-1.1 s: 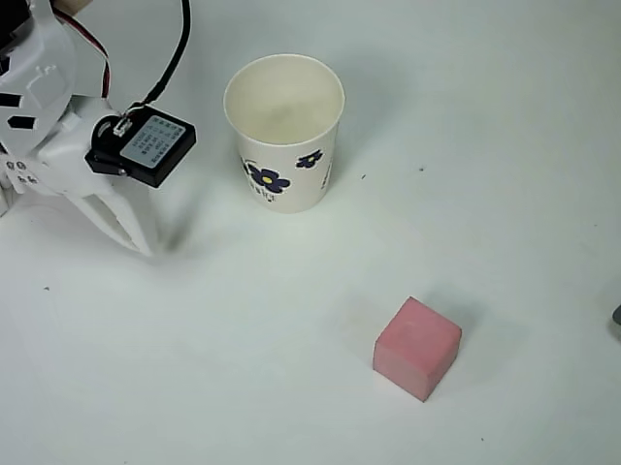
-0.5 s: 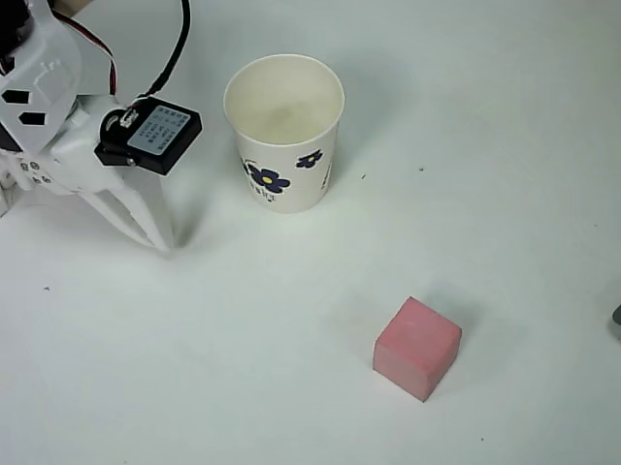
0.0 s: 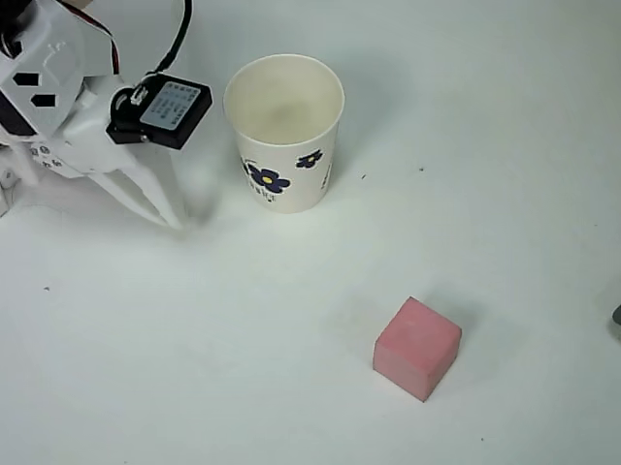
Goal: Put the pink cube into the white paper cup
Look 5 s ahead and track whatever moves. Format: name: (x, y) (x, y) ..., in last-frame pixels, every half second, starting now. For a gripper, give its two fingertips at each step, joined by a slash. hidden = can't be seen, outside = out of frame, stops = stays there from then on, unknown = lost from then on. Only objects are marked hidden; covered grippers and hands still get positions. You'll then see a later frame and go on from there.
white gripper: (169, 226)/(183, 228) (202, 178)/(217, 181) (271, 204)/(288, 207) (336, 245)/(353, 250) (358, 273)/(375, 280) (384, 287)/(415, 295) (349, 293)/(427, 303) (374, 315)/(462, 320) (369, 324)/(463, 330) (360, 338)/(464, 346) (362, 347)/(457, 355)

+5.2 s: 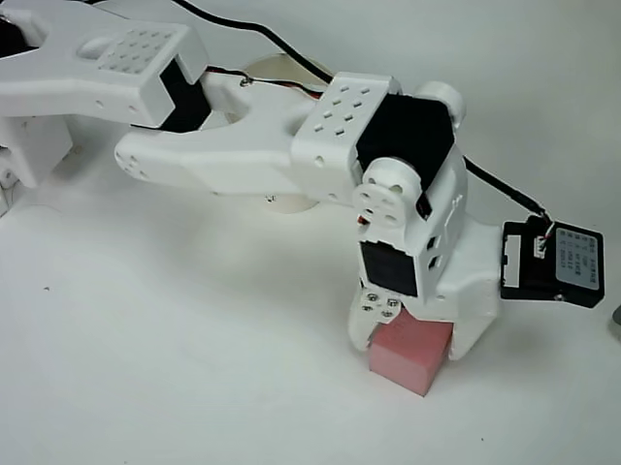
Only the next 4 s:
pink cube: (411, 347) (426, 314) (403, 232) (336, 107) (283, 41) (253, 31) (252, 40) (264, 63) (286, 139)
white gripper: (364, 351)/(454, 358) (391, 324)/(463, 326) (363, 242)/(442, 242) (292, 119)/(377, 116) (240, 52)/(323, 49) (212, 37)/(290, 38) (211, 46)/(288, 47) (209, 53)/(296, 53) (177, 58)/(300, 53)

